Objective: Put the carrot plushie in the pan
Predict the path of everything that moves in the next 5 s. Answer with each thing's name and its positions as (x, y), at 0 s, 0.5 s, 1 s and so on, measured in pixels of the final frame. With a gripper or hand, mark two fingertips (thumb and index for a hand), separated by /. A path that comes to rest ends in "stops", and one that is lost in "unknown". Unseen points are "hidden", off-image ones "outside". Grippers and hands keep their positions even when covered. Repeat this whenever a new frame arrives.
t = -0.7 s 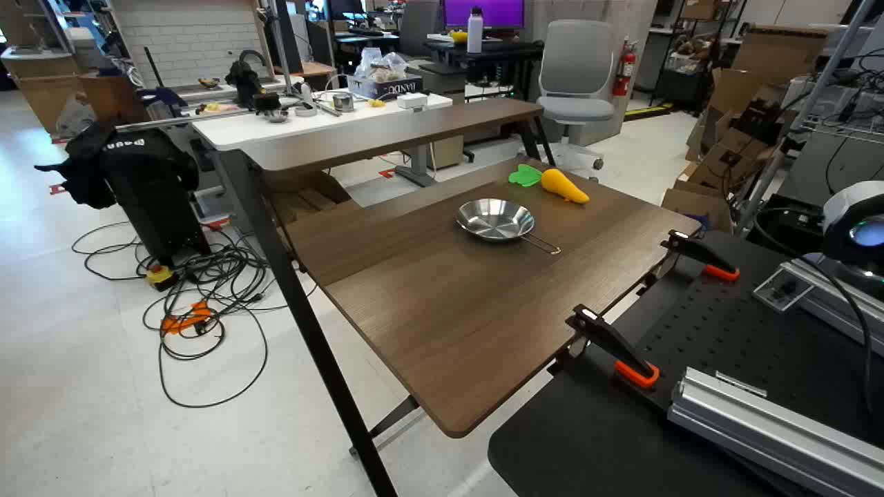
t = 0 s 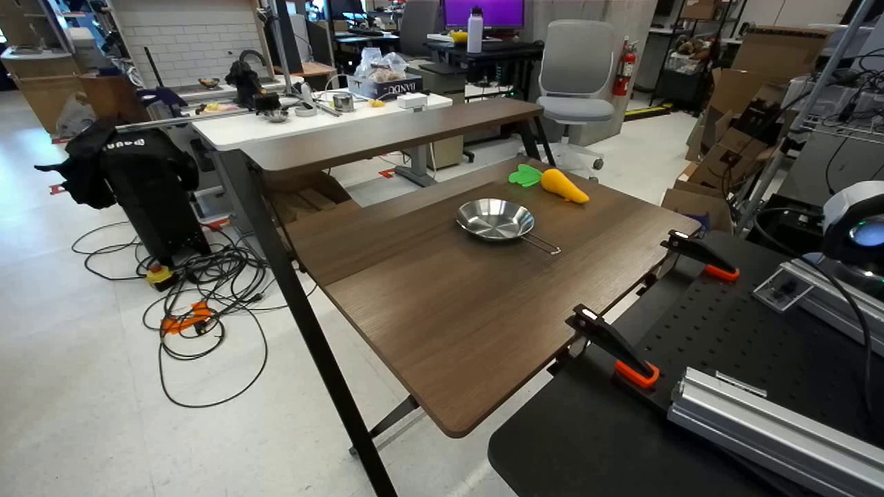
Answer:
orange carrot plushie with green leaves: (552, 184) (552, 184) (552, 184) (552, 184) (552, 184) (552, 184) (552, 184) (549, 182) (544, 178) (525, 162) (500, 165)
human hand holding a controller: outside outside outside outside (841, 90)/(809, 106) (808, 105)/(774, 110) (804, 116)/(771, 123) (827, 100)/(793, 111) (856, 77)/(821, 86) (871, 71)/(841, 64) (875, 79)/(846, 66)
gripper: outside (739, 18)/(705, 22) (697, 82)/(661, 93) (662, 118)/(628, 130) (626, 139)/(596, 152) (599, 149)/(572, 163) (575, 164)/(550, 179) (555, 182)/(543, 190) (544, 178)/(541, 180) (526, 158)/(523, 160) (497, 164)/(494, 166)

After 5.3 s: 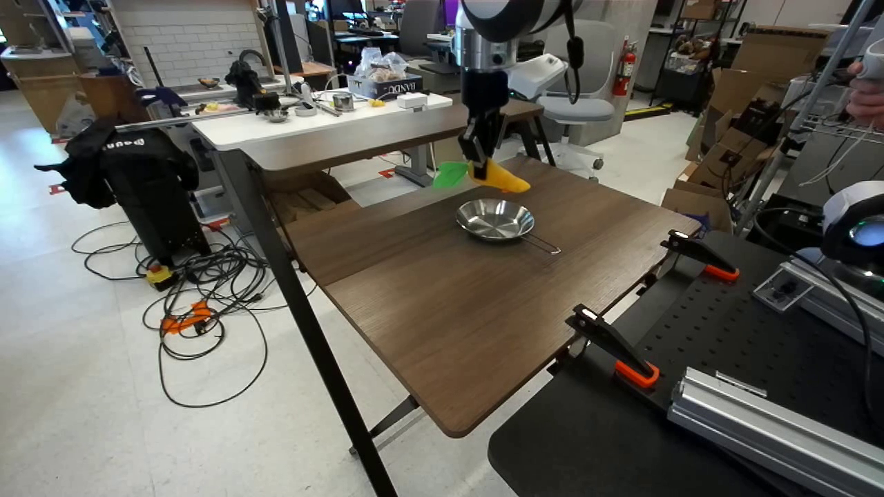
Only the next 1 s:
orange carrot plushie with green leaves: (485, 175) (479, 190) (481, 217)
gripper: (484, 174)/(482, 176) (480, 185)/(475, 190) (491, 178)/(476, 196)

